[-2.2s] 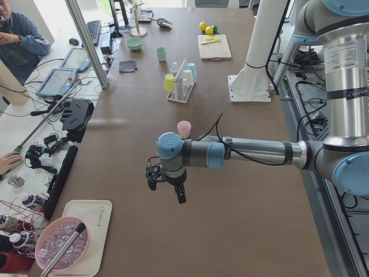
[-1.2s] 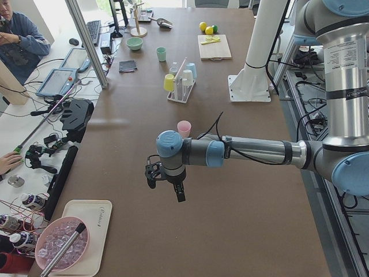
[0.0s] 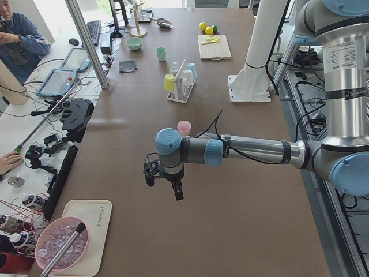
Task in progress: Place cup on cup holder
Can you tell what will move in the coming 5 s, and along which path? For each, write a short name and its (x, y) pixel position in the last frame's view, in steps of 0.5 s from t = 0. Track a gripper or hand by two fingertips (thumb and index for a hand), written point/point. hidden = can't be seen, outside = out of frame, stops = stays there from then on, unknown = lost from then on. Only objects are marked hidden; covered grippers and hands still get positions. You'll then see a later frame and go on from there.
robot's left gripper: (179, 197)/(175, 178) (179, 197)/(175, 178) (179, 198)/(175, 178) (179, 198)/(175, 179) (180, 199)/(175, 180) (180, 200)/(176, 181) (178, 198)/(174, 179) (168, 196)/(165, 177) (160, 185)/(159, 169) (162, 171)/(164, 158) (166, 157)/(170, 146)
robot's right gripper: outside outside outside outside outside outside (177, 2)/outside (175, 13)/(173, 8) (170, 24)/(168, 19) (157, 31)/(155, 25) (144, 36)/(142, 29)

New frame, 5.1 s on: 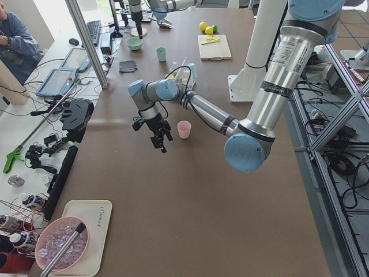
robot's left gripper: (165, 154)/(171, 143) (163, 138)/(172, 128) (166, 129)/(174, 119) (166, 128)/(174, 118) (170, 128)/(177, 118) (173, 130)/(180, 119) (176, 132)/(182, 121) (180, 135)/(186, 125) (184, 136)/(188, 127) (186, 137)/(190, 129) (186, 137)/(190, 129)
robot's right gripper: (142, 38)/(140, 31) (136, 44)/(134, 37) (139, 50)/(136, 42) (143, 55)/(140, 47) (149, 55)/(147, 48) (155, 56)/(152, 49) (159, 59)/(155, 52) (162, 60)/(158, 53) stops

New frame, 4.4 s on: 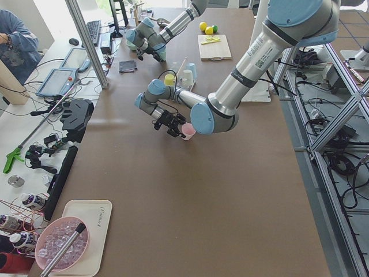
pink cup: (187, 132) (186, 131) (185, 130) (168, 115) (162, 98) (172, 80) (179, 70) (180, 69) stops
green cup: (161, 54) (162, 54) (162, 53) (159, 50) (156, 46) (153, 41) (150, 39) (146, 39) (143, 40) (148, 43) (156, 47)
seated person's right hand: (1, 35)/(0, 38) (1, 35)/(0, 38) (1, 35)/(0, 38) (1, 34)/(0, 38) (2, 36)/(0, 40) (4, 42)/(0, 46) (5, 43)/(0, 47) (6, 40)/(1, 43) (7, 36)/(1, 39) (9, 37)/(3, 41) (11, 39)/(4, 44)
seated person's left hand: (2, 36)/(7, 40) (2, 36)/(7, 40) (2, 36)/(7, 40) (2, 35)/(7, 39) (3, 38)/(8, 42) (5, 44)/(12, 48) (6, 45)/(14, 50) (5, 42)/(13, 47) (4, 39)/(12, 44) (6, 40)/(14, 45) (8, 43)/(16, 46)
robot's left gripper: (186, 137)/(190, 129) (186, 137)/(190, 129) (182, 136)/(186, 127) (160, 124)/(166, 115) (153, 100)/(161, 92) (170, 84)/(178, 77) (179, 74)/(188, 67) stops
robot's right gripper: (163, 60)/(159, 54) (163, 60)/(160, 54) (164, 59)/(161, 54) (163, 56)/(160, 51) (155, 50)/(152, 46) (151, 47)/(149, 42) (146, 47)/(144, 42) (138, 47)/(136, 43) (137, 42)/(134, 40) (146, 46)/(142, 45) (153, 45)/(147, 45)

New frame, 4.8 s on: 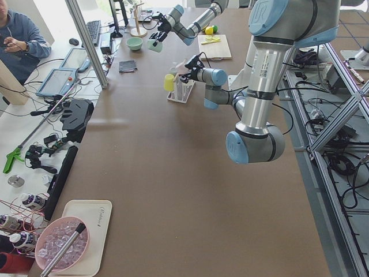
pink cup: (182, 70) (183, 73) (184, 76) (185, 79) (185, 82) (185, 85) stops
green cup: (155, 46) (161, 50) (167, 54) (172, 57) (173, 58) (175, 59) (176, 62) (175, 65) stops
robot's left gripper: (179, 75)/(186, 68) (179, 76)/(186, 69) (177, 78)/(184, 71) (177, 80)/(186, 71) (180, 82)/(190, 72) (173, 108)/(183, 97) (174, 148)/(173, 131) (180, 175)/(175, 158) (181, 200)/(177, 180) (189, 206)/(182, 186) (190, 209)/(183, 188)
robot's right gripper: (152, 46)/(147, 46) (158, 48)/(152, 48) (167, 53)/(160, 54) (170, 57)/(163, 58) (170, 59)/(163, 60) (173, 59)/(166, 60) (175, 58)/(168, 60) (175, 56)/(166, 58) (164, 52)/(156, 52) (146, 54)/(142, 51) (146, 52)/(145, 46)

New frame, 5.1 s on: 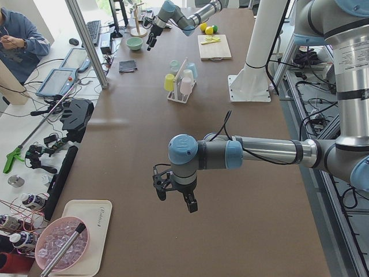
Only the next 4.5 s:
seated person's right hand: (7, 36)/(1, 39) (7, 36)/(1, 40) (7, 36)/(1, 40) (7, 37)/(1, 41) (8, 38)/(2, 41) (8, 38)/(2, 42) (10, 41)/(3, 45) (13, 48)/(7, 53) (16, 56)/(12, 62) (19, 65)/(17, 72)
seated person's left hand: (5, 39)/(13, 44) (5, 39)/(13, 44) (5, 39)/(13, 44) (5, 39)/(13, 44) (5, 40)/(13, 45) (5, 40)/(13, 45) (8, 43)/(15, 49) (11, 47)/(18, 53) outside outside
robot's right gripper: (147, 49)/(147, 43) (154, 29)/(154, 21) (169, 12)/(168, 5) (181, 1)/outside (183, 0)/outside (182, 0)/outside stops

